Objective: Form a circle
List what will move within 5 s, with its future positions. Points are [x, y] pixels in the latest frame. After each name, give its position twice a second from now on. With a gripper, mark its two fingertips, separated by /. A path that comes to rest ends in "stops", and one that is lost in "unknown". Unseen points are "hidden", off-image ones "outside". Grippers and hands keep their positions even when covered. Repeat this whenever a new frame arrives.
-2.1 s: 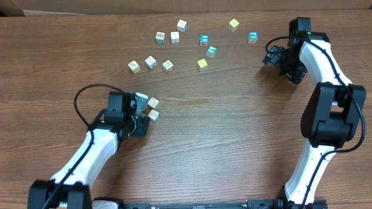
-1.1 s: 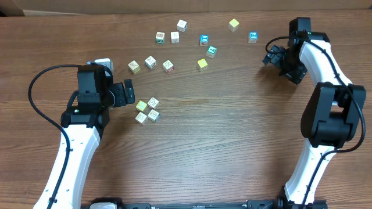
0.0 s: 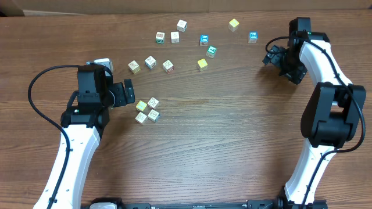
robot's left gripper: [99, 89]/[129, 85] [91, 106]/[122, 102] [80, 111]/[113, 105] [82, 123]/[114, 116] [82, 127]/[113, 120] [93, 124]/[124, 121] stops

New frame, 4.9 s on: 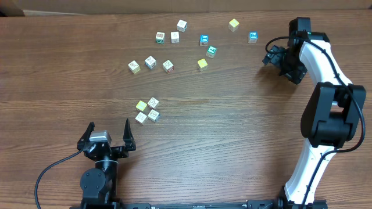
robot's right gripper: [267, 64]/[289, 78] [255, 44]/[279, 57] [249, 42]/[277, 55] [248, 81]/[273, 90] [247, 106]/[272, 111] [248, 110]/[273, 115] [249, 117]/[273, 120] [252, 121]/[277, 123] [252, 123]/[279, 119] [255, 120]/[285, 114] [255, 120]/[285, 114]

